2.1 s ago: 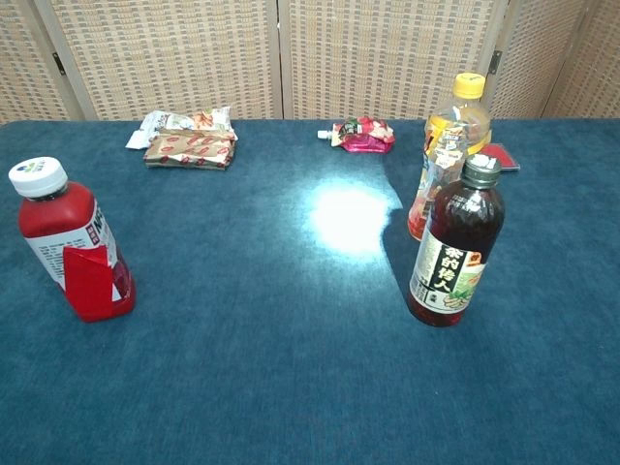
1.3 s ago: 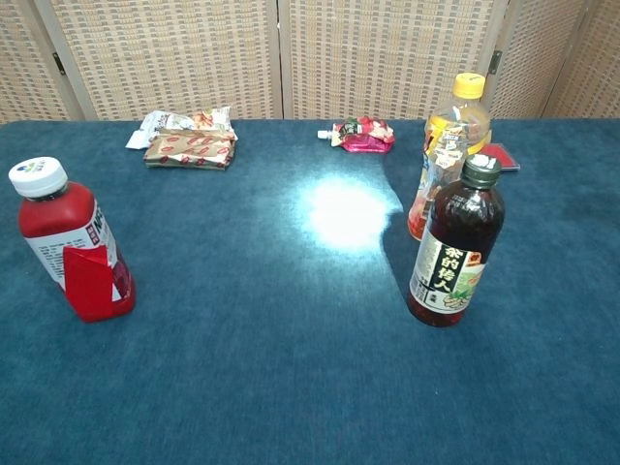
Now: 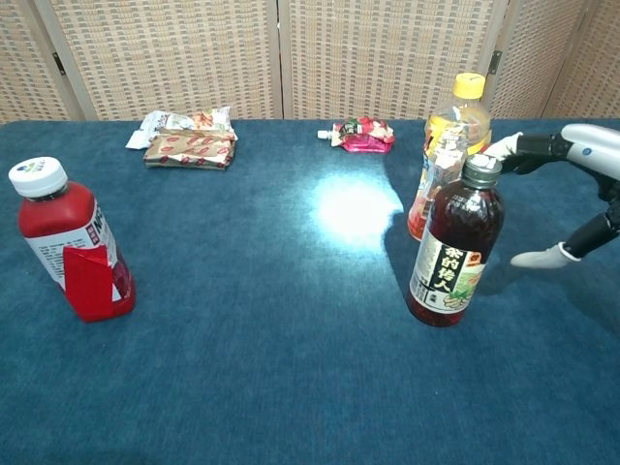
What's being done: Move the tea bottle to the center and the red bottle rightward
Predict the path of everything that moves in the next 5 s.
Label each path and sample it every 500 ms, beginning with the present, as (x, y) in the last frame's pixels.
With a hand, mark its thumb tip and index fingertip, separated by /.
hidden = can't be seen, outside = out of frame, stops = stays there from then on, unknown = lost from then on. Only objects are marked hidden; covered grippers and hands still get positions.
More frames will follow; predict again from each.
dark tea bottle with green cap: (455, 242) (455, 242) (455, 242) (439, 230) (394, 211) (351, 204) (329, 195) (321, 196) (319, 198) (309, 196) (311, 197)
right robot hand: (511, 262)/(473, 165) (482, 272)/(444, 181) (462, 278)/(426, 192) (440, 261)/(418, 184) (394, 243)/(375, 165) (349, 233)/(337, 156) (325, 222)/(317, 148) (316, 222)/(309, 151) (313, 224)/(307, 153) (317, 217)/(303, 111) (348, 209)/(325, 87)

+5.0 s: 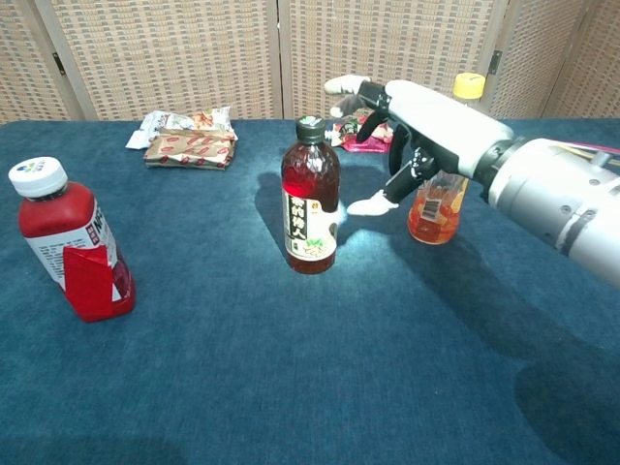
red bottle with white cap: (74, 241) (74, 241) (74, 241) (74, 241) (74, 241) (74, 241) (75, 242) (87, 238) (105, 228) (123, 219) (142, 219)
left robot hand: outside outside outside outside (9, 263)/(27, 161) (51, 261)/(76, 177) (79, 253)/(94, 192) (96, 246)/(99, 192) (115, 235)/(117, 182) (133, 227)/(134, 171) (153, 230)/(154, 170)
right robot hand: (348, 209)/(325, 87) (406, 217)/(366, 65) (582, 232)/(519, 46) outside outside outside outside outside outside outside outside

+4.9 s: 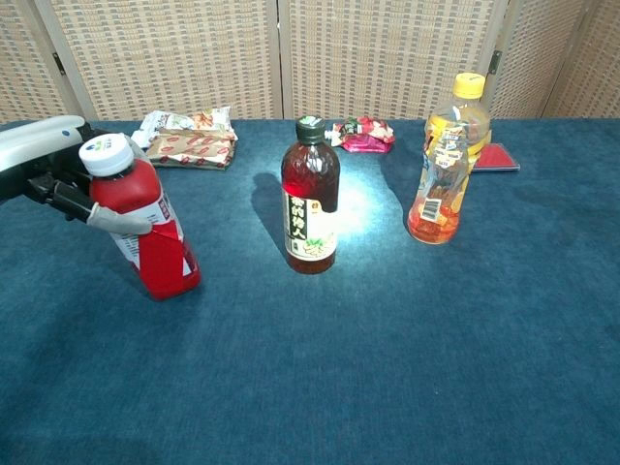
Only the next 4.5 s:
red bottle with white cap: (140, 217) (150, 229) (145, 228) (142, 232) (142, 233) (148, 232) stops
left robot hand: (151, 228)/(152, 168) (160, 239)/(163, 180) (156, 239)/(159, 178) (153, 246)/(159, 185) (153, 248)/(160, 186) (142, 243)/(160, 160) (111, 240)/(130, 136) (55, 230)/(78, 115) outside outside

